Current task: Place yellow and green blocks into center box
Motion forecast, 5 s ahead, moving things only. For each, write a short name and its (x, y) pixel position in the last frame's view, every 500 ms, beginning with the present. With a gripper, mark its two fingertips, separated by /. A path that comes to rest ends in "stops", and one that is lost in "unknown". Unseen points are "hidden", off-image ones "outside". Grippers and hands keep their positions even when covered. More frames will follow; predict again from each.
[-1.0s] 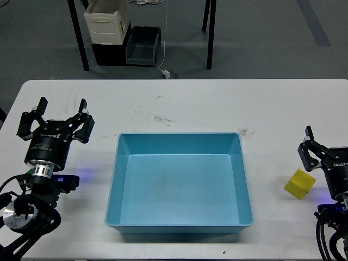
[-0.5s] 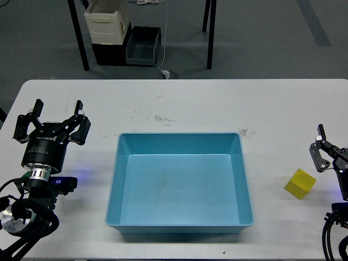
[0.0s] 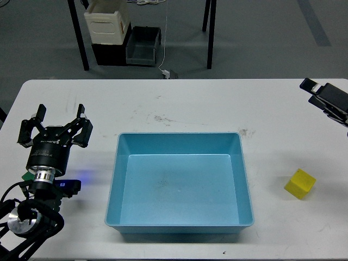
yellow block: (300, 184) (300, 184) (300, 184) (300, 184) (298, 179) (229, 116) (197, 171) (196, 181) stops
left gripper: (42, 106)/(81, 105) (40, 108)/(79, 106) (41, 112)/(79, 110) (41, 115)/(78, 112) (40, 116)/(77, 113) (30, 112)/(69, 110) outside outside (3, 105)/(29, 117) (28, 142)/(49, 163) (36, 160)/(56, 182)
right gripper: (303, 84)/(312, 100) (301, 164)/(321, 141) (294, 183)/(310, 158) (291, 194)/(305, 169) (291, 187)/(306, 168) (225, 126)/(239, 104) (194, 180)/(201, 157) (162, 148)/(176, 121) (199, 104)/(215, 94) (279, 85)/(278, 101) (306, 96)/(299, 116)

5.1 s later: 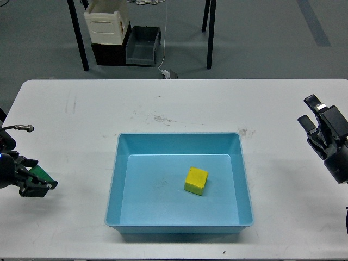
green block: (38, 179) (29, 198) (27, 200) (28, 200) (27, 199) (26, 195) (79, 142) (154, 141) (173, 173) (175, 191) (175, 191)
left gripper: (36, 163)/(56, 184) (31, 170)/(51, 189) (24, 172)/(44, 192) (17, 190)/(32, 211) (23, 187)/(33, 206) (17, 188)/(34, 201) (69, 134)/(84, 150) (144, 129)/(155, 151) (170, 156)/(179, 179) (164, 115)/(178, 147) (65, 34)/(102, 62)
right gripper: (308, 99)/(301, 119) (309, 104)/(302, 124) (309, 106)/(303, 127) (307, 109)/(301, 129) (309, 109)/(303, 129) (310, 110)/(303, 129) (312, 111)/(306, 131) (312, 114)/(306, 134) (308, 115)/(302, 134) (299, 118)/(302, 130) (295, 127)/(338, 110)

